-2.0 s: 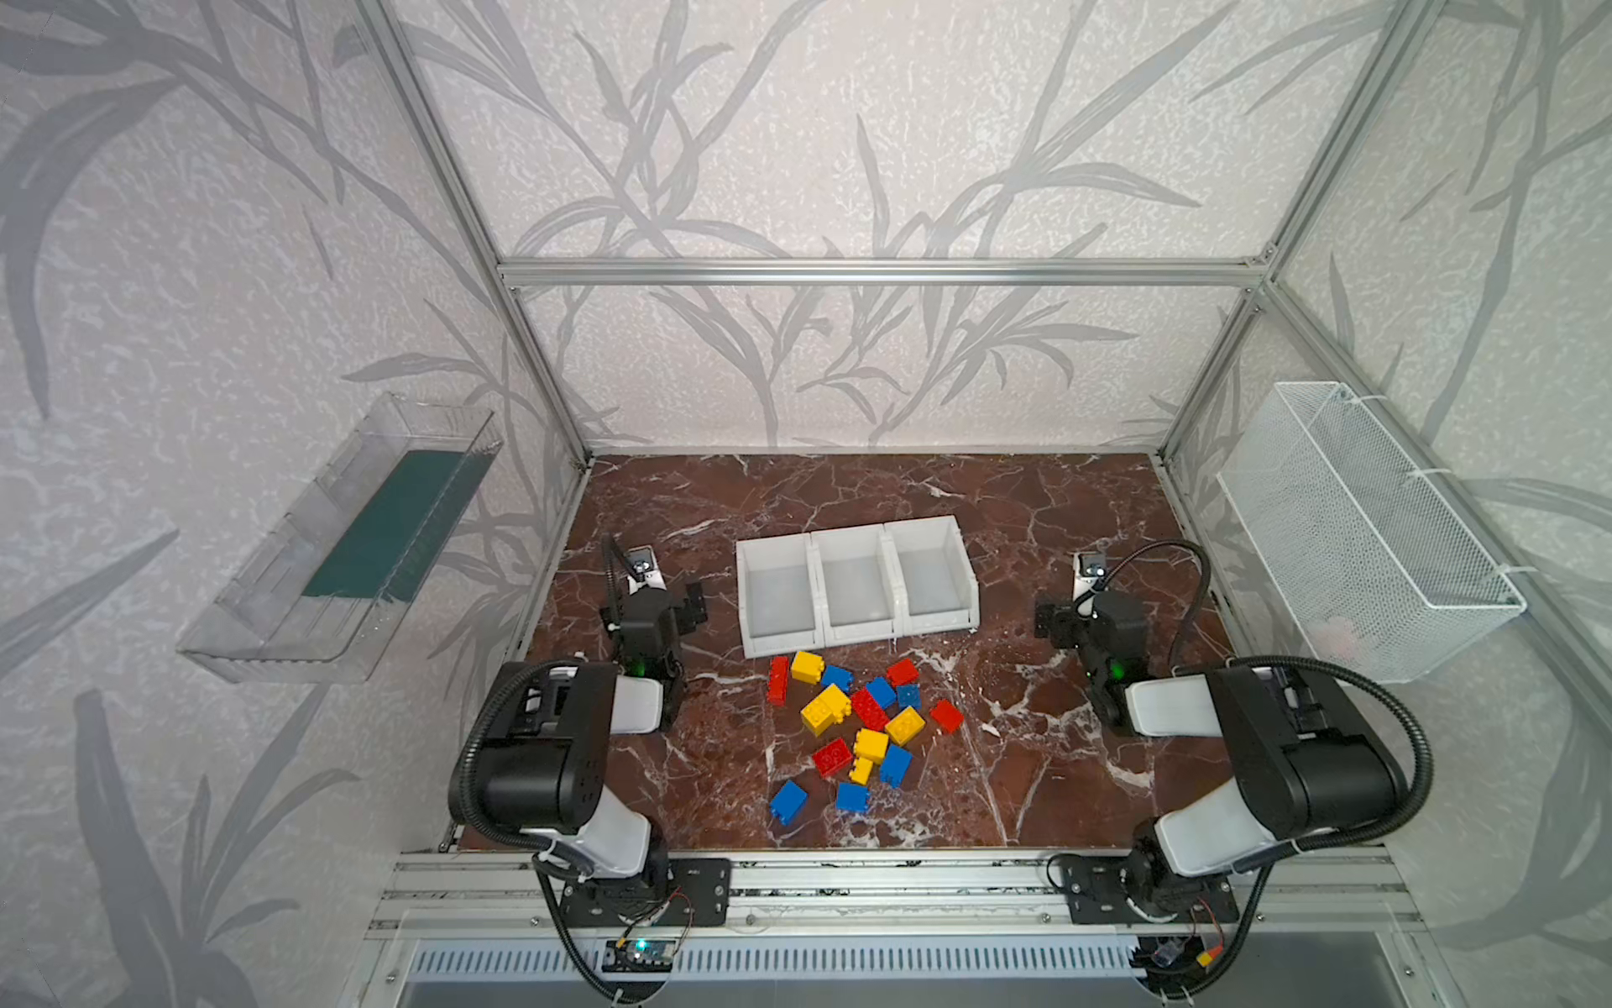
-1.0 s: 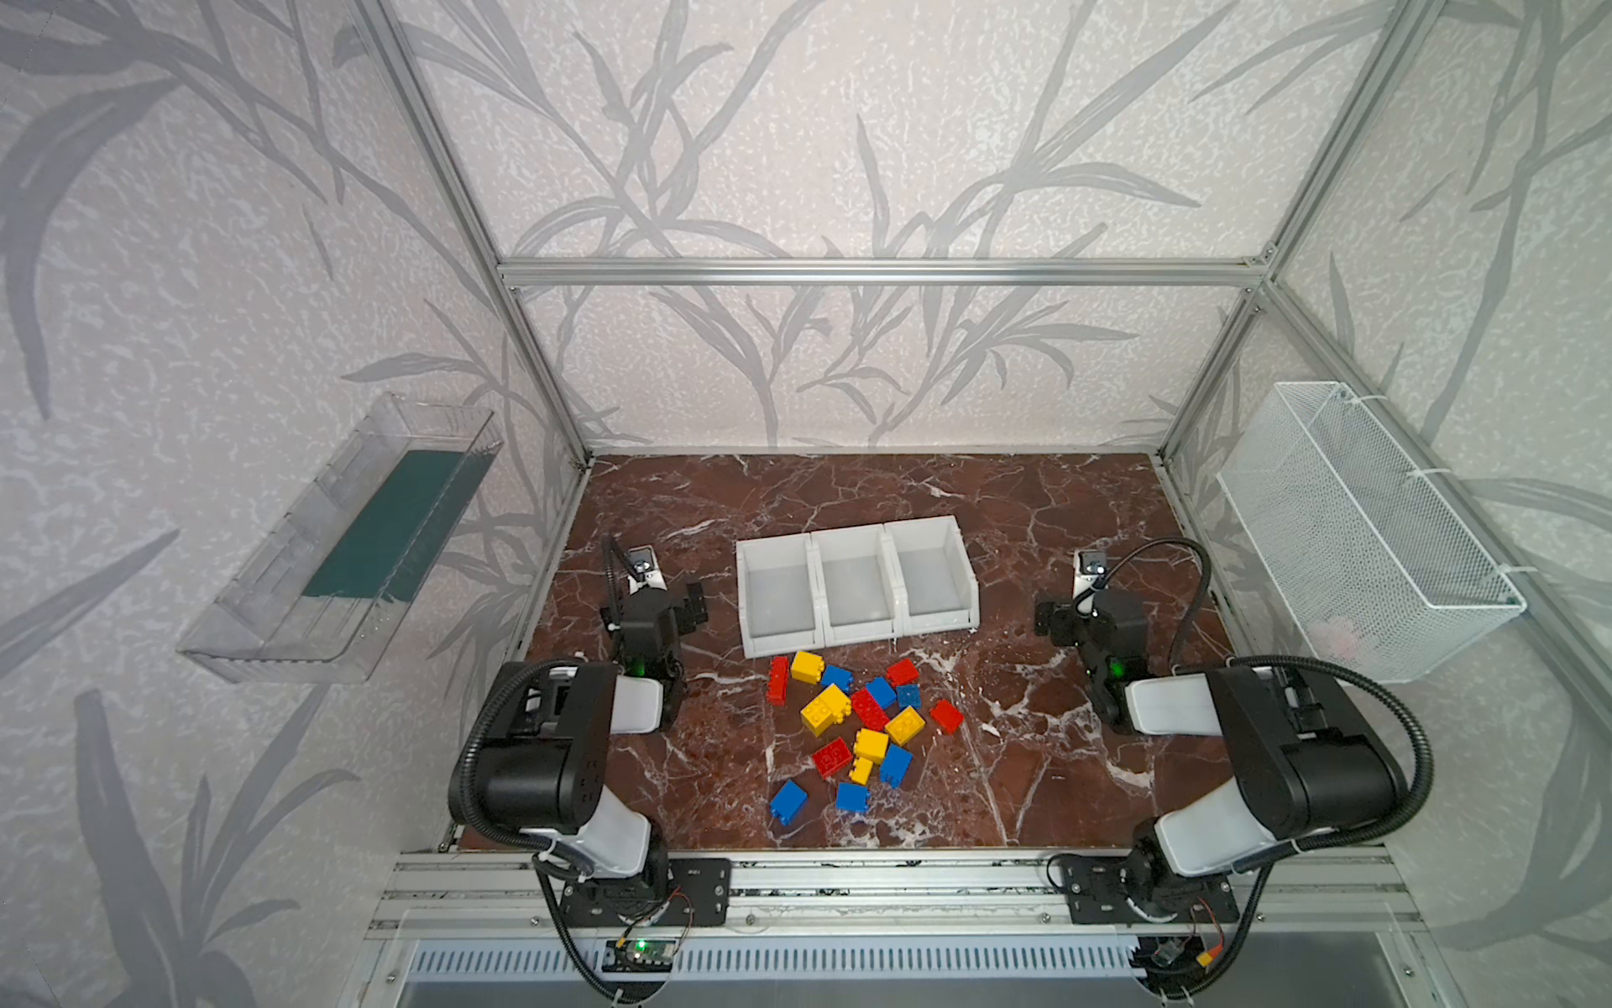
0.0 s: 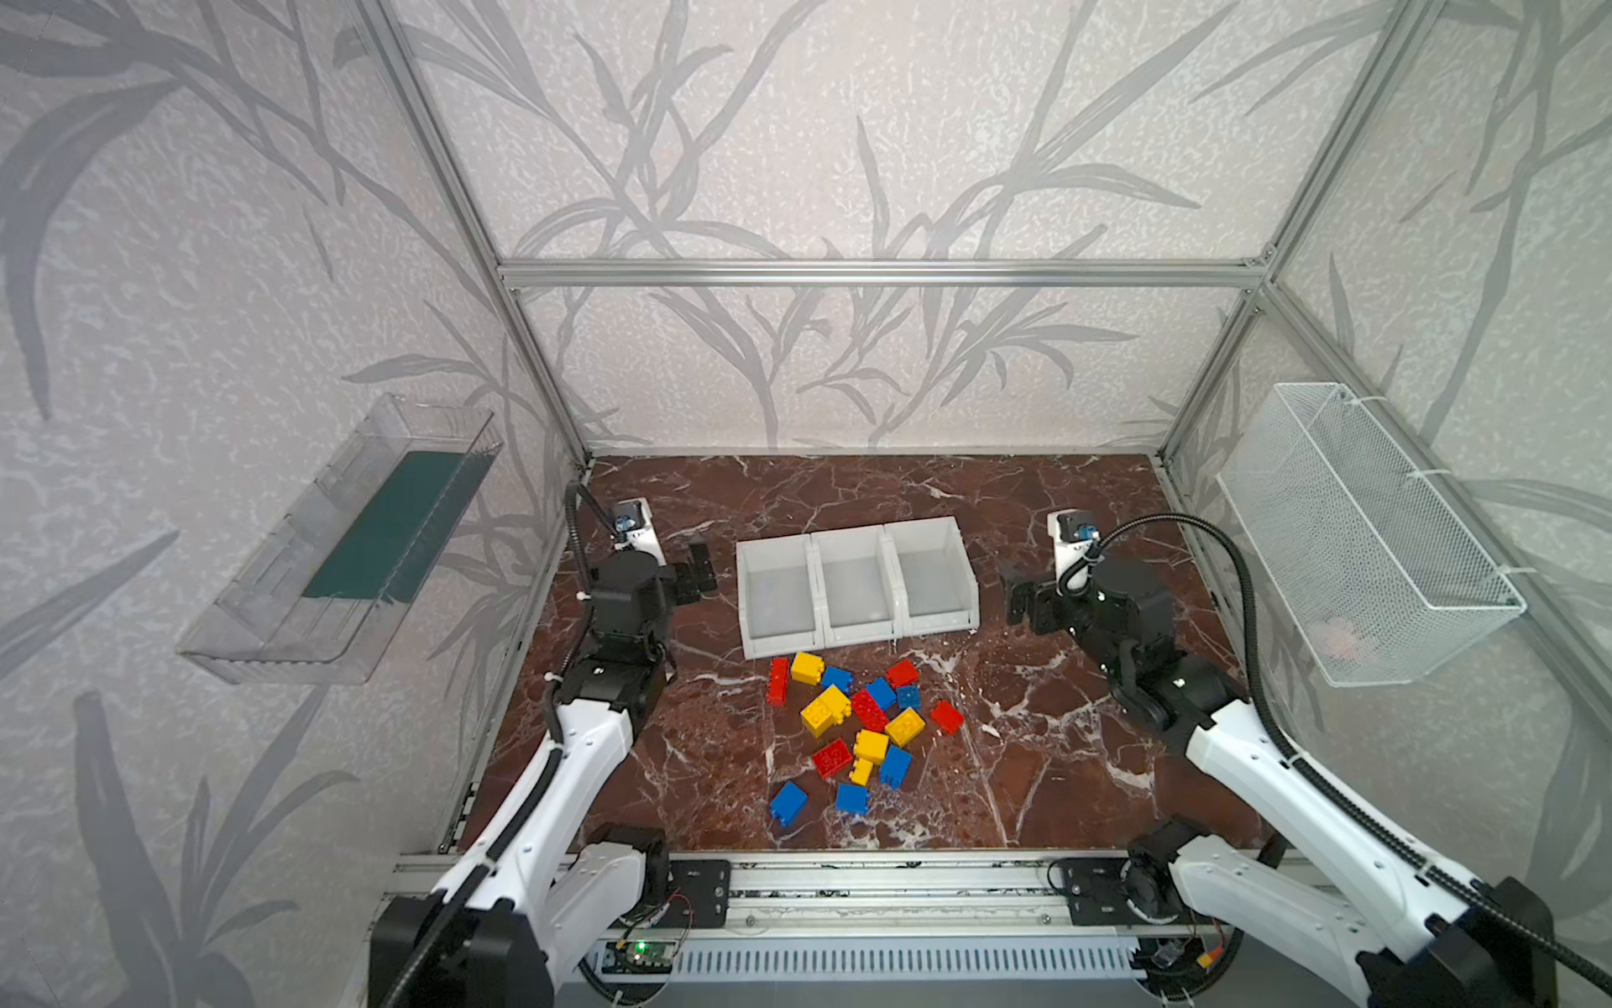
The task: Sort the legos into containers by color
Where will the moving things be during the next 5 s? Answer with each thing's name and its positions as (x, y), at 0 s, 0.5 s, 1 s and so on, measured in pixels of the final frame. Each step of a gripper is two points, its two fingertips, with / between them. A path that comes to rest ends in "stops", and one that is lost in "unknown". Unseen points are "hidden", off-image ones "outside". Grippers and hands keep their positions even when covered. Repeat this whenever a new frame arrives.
yellow lego brick: (904, 726) (904, 726) hidden hidden hidden hidden hidden hidden hidden (924, 597) (924, 597)
robot's left gripper: (628, 545)/(697, 533) (677, 637)/(741, 627) (694, 652)/(754, 642) (700, 656)/(760, 646) (700, 657)/(760, 647) (702, 659)/(761, 648) (702, 660)/(762, 648) (702, 661)/(761, 649) (702, 662)/(761, 650) (704, 662)/(762, 650) (725, 679)/(776, 673)
robot's right gripper: (997, 568)/(1061, 553) (926, 721)/(984, 697) (881, 722)/(940, 705) (885, 729)/(943, 713) (905, 730)/(962, 717) (906, 727)/(942, 715) (908, 731)/(937, 719) (911, 656)/(941, 646) (922, 573)/(955, 567) (920, 578)/(966, 570) (965, 642)/(1013, 636)

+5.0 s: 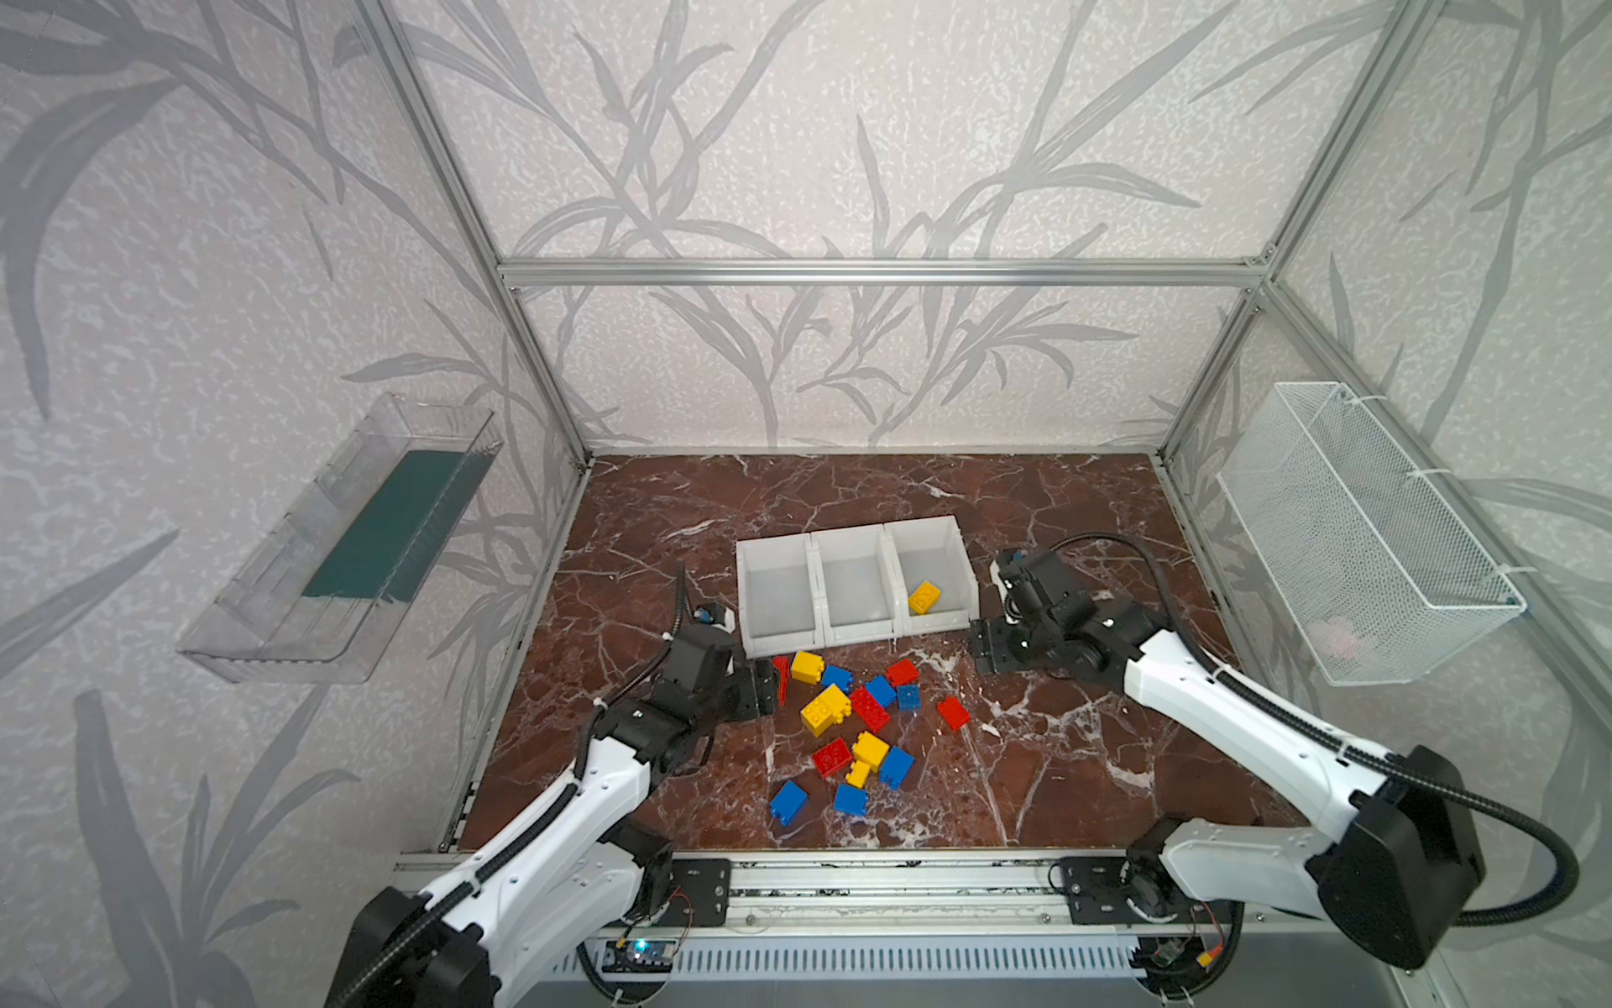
long red lego brick: (778, 678) (778, 676) (779, 673) (781, 660) (781, 643) hidden (788, 602) stops
robot's left gripper: (727, 680)/(777, 675) (748, 699)/(784, 698) (766, 691)/(783, 691) (780, 690)/(793, 690) (779, 627)/(792, 627) (757, 620)/(789, 617) (753, 614)/(789, 611) (744, 628)/(780, 625) (731, 649)/(767, 644) (729, 655)/(765, 650) (728, 665)/(764, 659)
robot's right gripper: (967, 646)/(1015, 640) (981, 681)/(1030, 683) (988, 684)/(1037, 688) (991, 691)/(1040, 695) (1001, 697)/(1051, 701) (1007, 699)/(1058, 703) (1004, 697)/(1055, 701) (961, 732)/(1010, 721) (881, 788)/(930, 759) (875, 786)/(926, 759) (911, 773)/(964, 755)

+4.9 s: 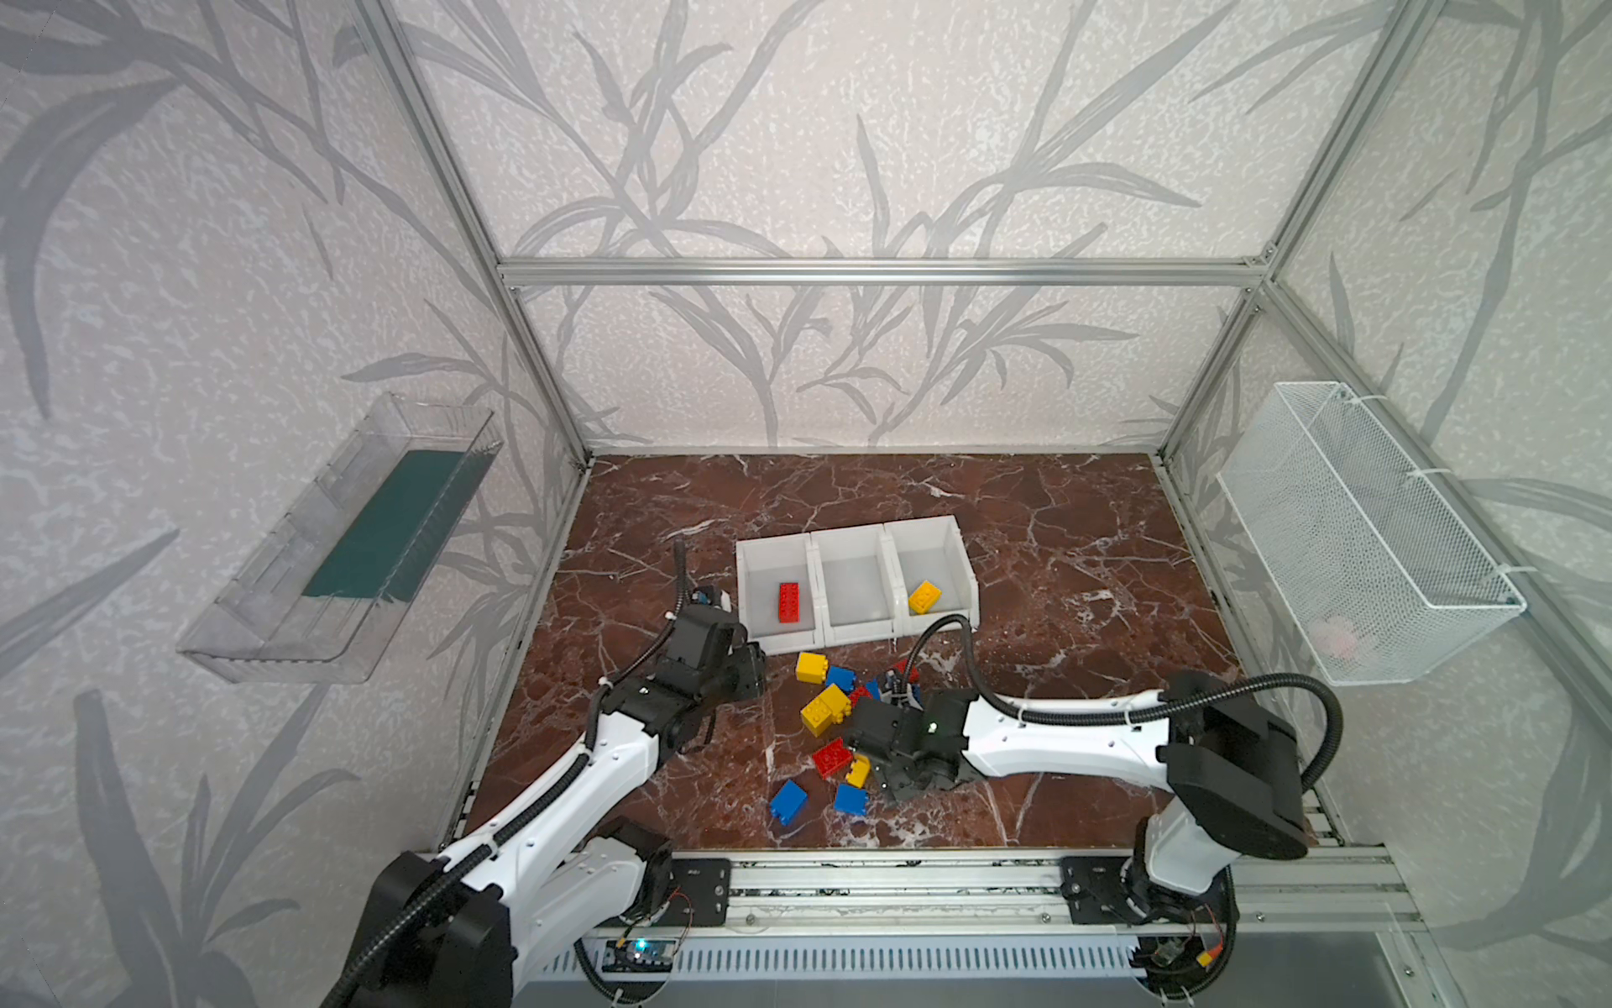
blue lego brick: hidden hidden (929, 759) hidden hidden hidden (841, 595) stops
robot's left gripper: (728, 663)/(764, 658) (729, 667)/(765, 661) (728, 673)/(764, 667) (729, 675)/(764, 669) (727, 675)/(762, 669) (727, 677)/(761, 670) (737, 680)/(772, 675) (758, 697)/(794, 697) (787, 689)/(823, 698) (808, 698)/(841, 714) (817, 708)/(837, 719)
robot's right gripper: (889, 775)/(941, 753) (916, 764)/(969, 750) (912, 745)/(964, 739) (938, 750)/(964, 749) (902, 711)/(924, 706) (858, 586)/(877, 582) (847, 589)/(888, 580) (918, 648)/(962, 640) (953, 695)/(998, 689) stops

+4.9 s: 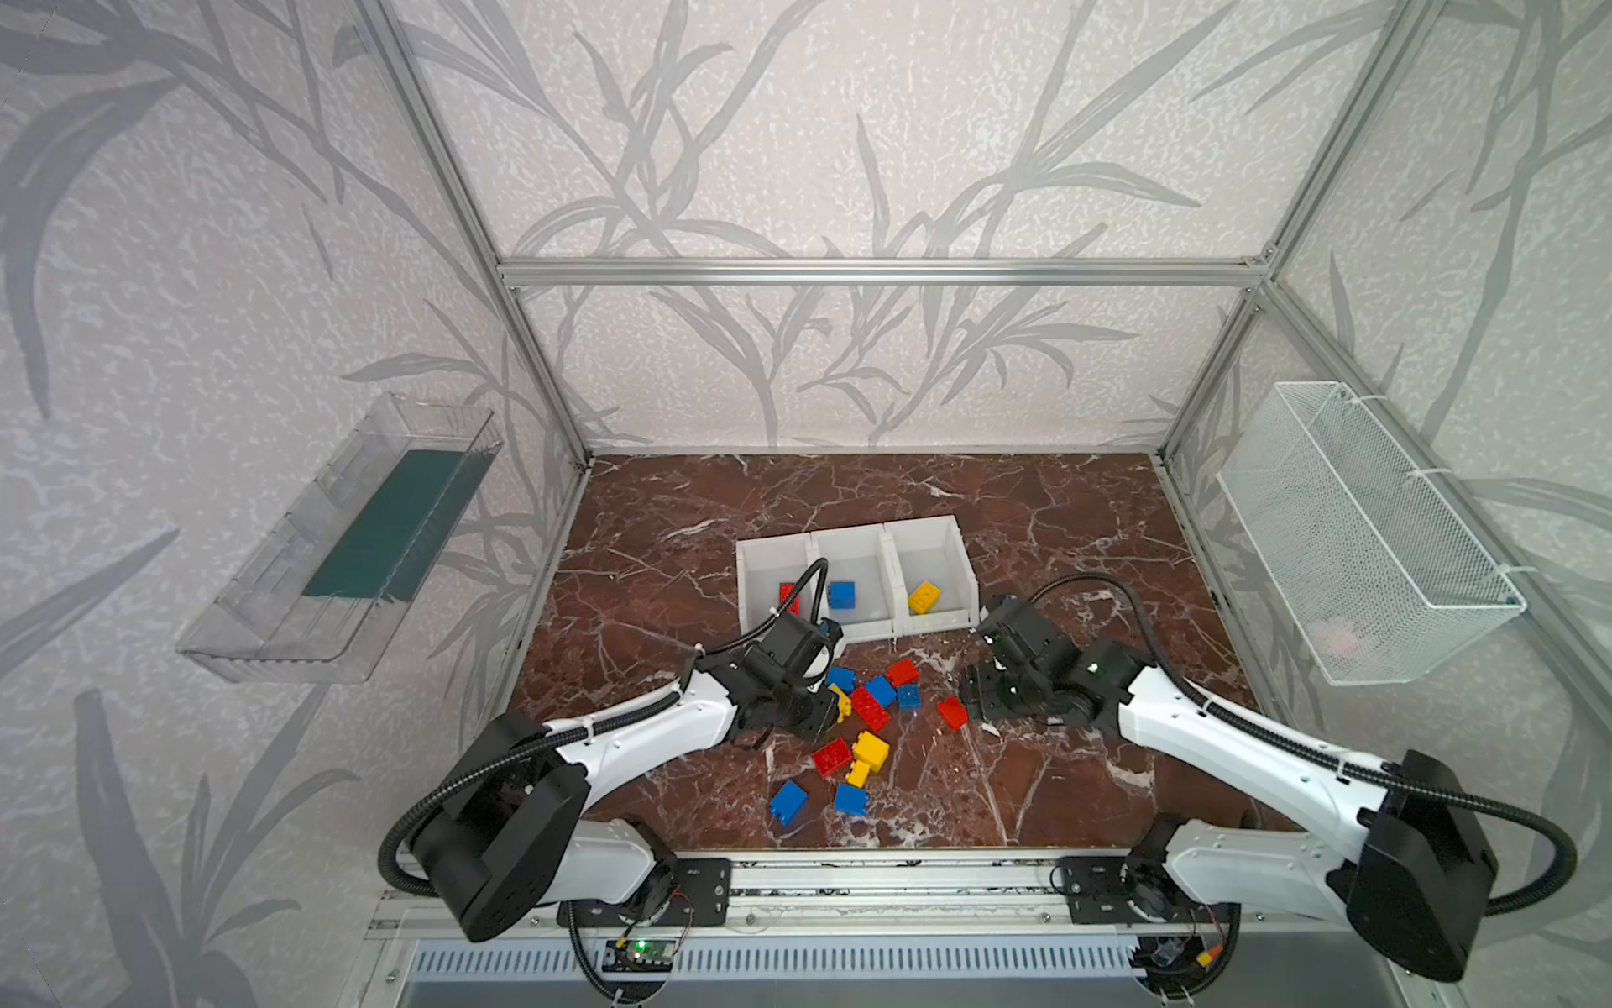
yellow lego brick: hidden hidden hidden (874, 650) hidden hidden hidden (924, 559) stops
robot's left gripper: (816, 707)/(838, 719) (816, 709)/(840, 723) (821, 712)/(838, 721) (840, 674)/(856, 683) (903, 597)/(919, 604) (937, 550)/(952, 557) (930, 541)/(959, 553) (859, 570)/(893, 580) (800, 620)/(837, 629) (777, 635)/(817, 641) (767, 635)/(806, 640)
robot's right gripper: (961, 693)/(1007, 689) (972, 691)/(1020, 690) (976, 691)/(1023, 690) (986, 680)/(1033, 680) (1001, 684)/(1048, 684) (1012, 699)/(1059, 700) (1013, 702)/(1059, 703) (1002, 711)/(1049, 711) (978, 729)/(1024, 725) (931, 717)/(972, 707) (937, 719)/(962, 711)

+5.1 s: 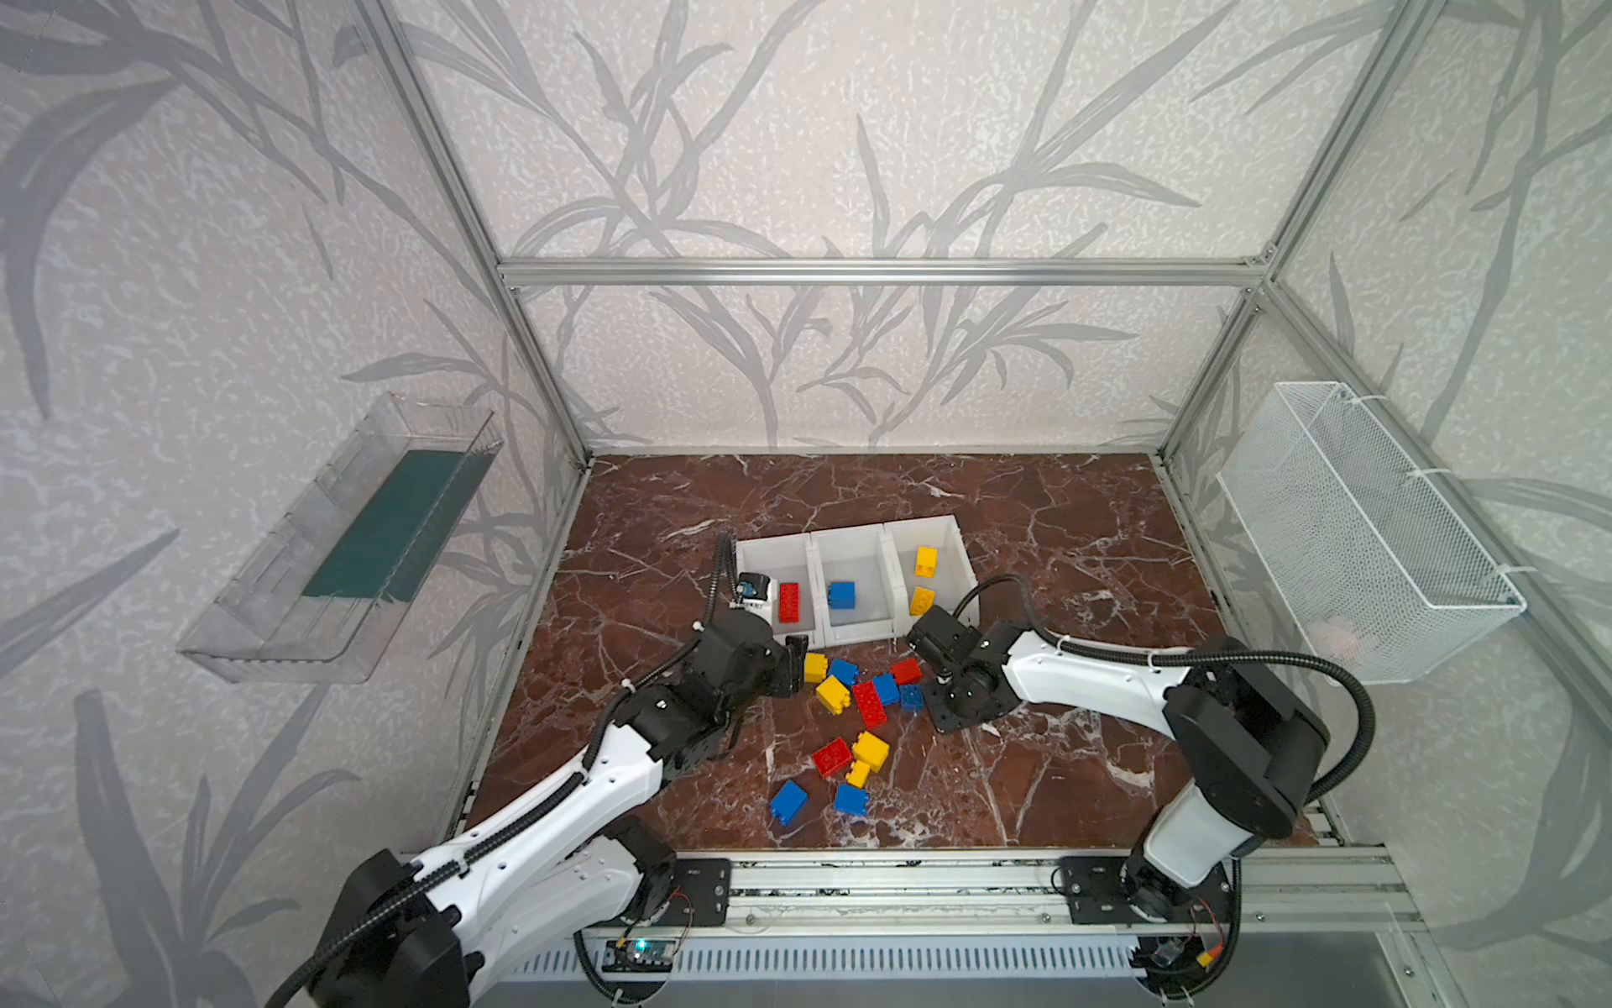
robot's left gripper: (766, 635)/(806, 640) (763, 635)/(803, 639) (746, 645)/(786, 646) (723, 661)/(764, 659) (704, 678)/(743, 672) (706, 681)/(744, 674) (716, 684)/(754, 679) (758, 699)/(794, 700) (796, 731)/(831, 747) (836, 724)/(869, 748) (861, 732)/(896, 762)
robot's right gripper: (938, 719)/(961, 712) (948, 720)/(968, 714) (924, 665)/(944, 659) (848, 608)/(867, 600) (776, 594)/(793, 585) (764, 599)/(793, 583) (801, 606)/(833, 587) (926, 679)/(962, 667) (978, 696)/(1018, 696) (987, 703)/(1028, 705) (991, 702)/(1032, 705)

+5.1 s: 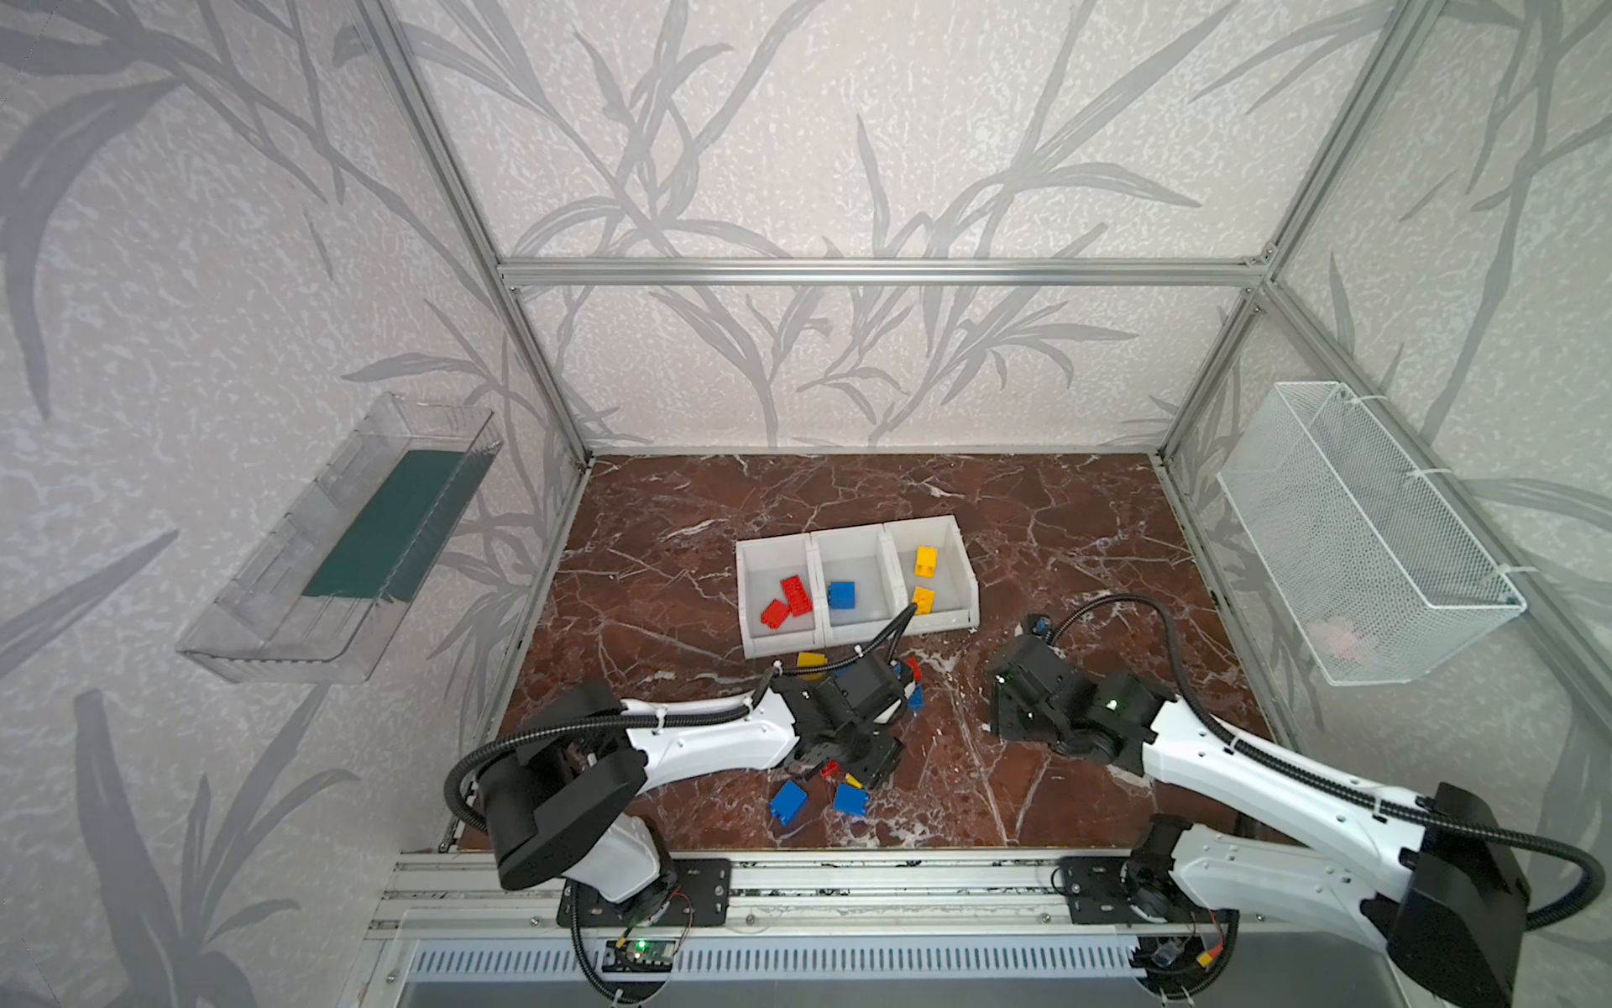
robot's left gripper: (864, 737)/(895, 765) (871, 734)/(892, 752) (916, 577)/(938, 589) (934, 550)/(966, 565) (913, 557)/(950, 574) (823, 599)/(866, 616) (768, 634)/(814, 644) (756, 647)/(803, 656) (757, 649)/(804, 658) (750, 655)/(797, 663) (740, 672)/(787, 676)
robot's right gripper: (992, 703)/(1034, 706) (1000, 700)/(1041, 705) (1025, 701)/(1066, 708) (1028, 710)/(1070, 716) (1021, 715)/(1063, 718) (976, 716)/(1016, 714) (908, 705)/(945, 698) (897, 706)/(927, 699) (904, 707)/(924, 703) (886, 657)/(906, 650) (864, 605)/(885, 599)

